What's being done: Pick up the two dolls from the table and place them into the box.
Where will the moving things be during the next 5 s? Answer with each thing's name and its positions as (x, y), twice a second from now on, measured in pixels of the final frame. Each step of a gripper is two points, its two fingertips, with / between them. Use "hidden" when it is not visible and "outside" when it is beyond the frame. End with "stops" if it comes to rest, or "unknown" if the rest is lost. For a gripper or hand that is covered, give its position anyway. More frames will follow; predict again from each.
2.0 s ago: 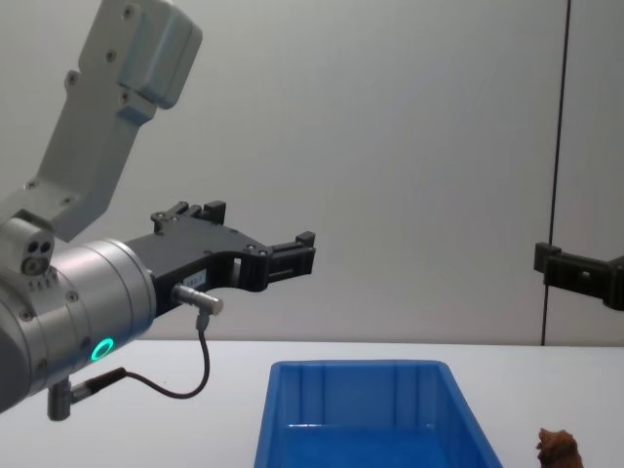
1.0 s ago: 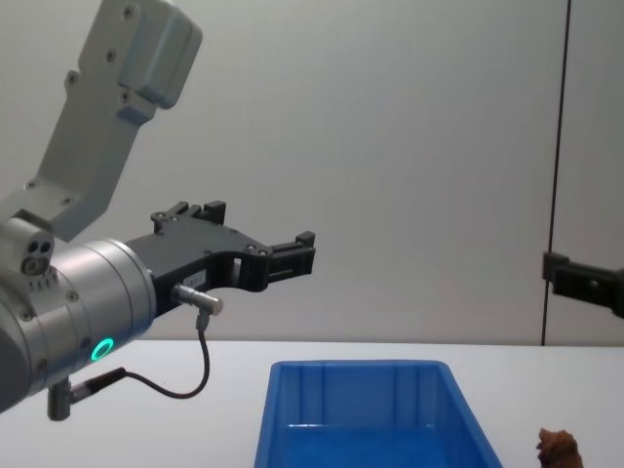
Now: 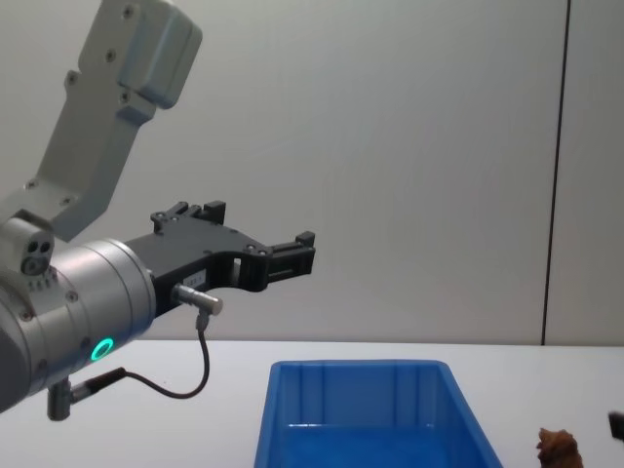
pink toy pig: hidden hidden hidden hidden (600, 428) (561, 371) (521, 315) (437, 360) (345, 460) stops
right gripper: (614, 425)/(622, 401) outside outside outside outside outside (494, 327)/(530, 312) (434, 368)/(473, 350) (399, 399)/(452, 370) (422, 387)/(489, 355) (497, 409)/(566, 379)

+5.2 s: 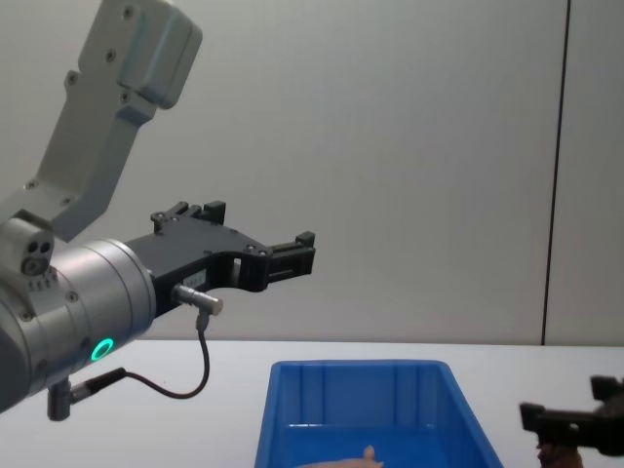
pink toy pig: (345, 464) (345, 464) (345, 464) (345, 464) (345, 464) (345, 464) (340, 464) (332, 463) stops
brown toy lion: (560, 452) (560, 452) (558, 452) (556, 449) (544, 419) (510, 355) (441, 381) (378, 454) stops
left gripper: (217, 211)/(307, 250) (217, 211)/(307, 250) (217, 211)/(307, 250) (217, 211)/(307, 250) (217, 211)/(307, 250) (217, 211)/(307, 250) (217, 211)/(307, 250) (217, 211)/(307, 250) (211, 223)/(300, 262) (194, 254)/(284, 293) (177, 285)/(267, 324)
right gripper: (527, 417)/(597, 388) (544, 451)/(613, 432) (546, 466)/(597, 461) (546, 464)/(575, 460) (528, 428)/(556, 417) (491, 351)/(519, 339) (435, 339)/(472, 323) (400, 357)/(457, 337) (422, 353)/(488, 329) (460, 354)/(525, 329) (498, 355)/(563, 329)

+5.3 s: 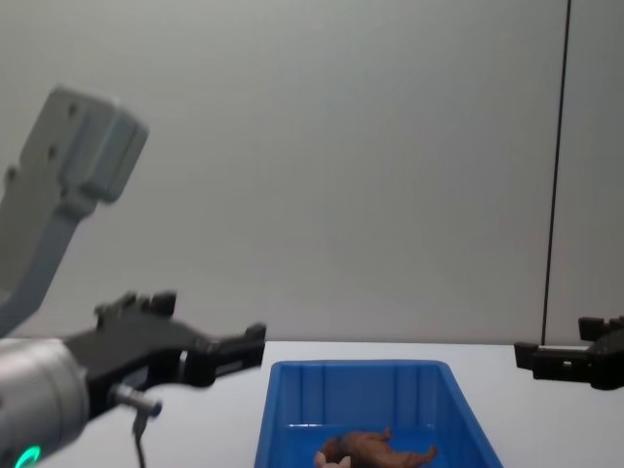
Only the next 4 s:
round blue toy: hidden hidden hidden hidden hidden (179, 453) (230, 387) (272, 393) (309, 446)
left gripper: (167, 303)/(257, 342) (141, 387)/(230, 423) (124, 444)/(211, 463) (133, 464)/(197, 466) (149, 466)/(185, 466) (161, 453)/(190, 455) (212, 376)/(240, 390) (256, 323)/(300, 351) (297, 285)/(367, 330)

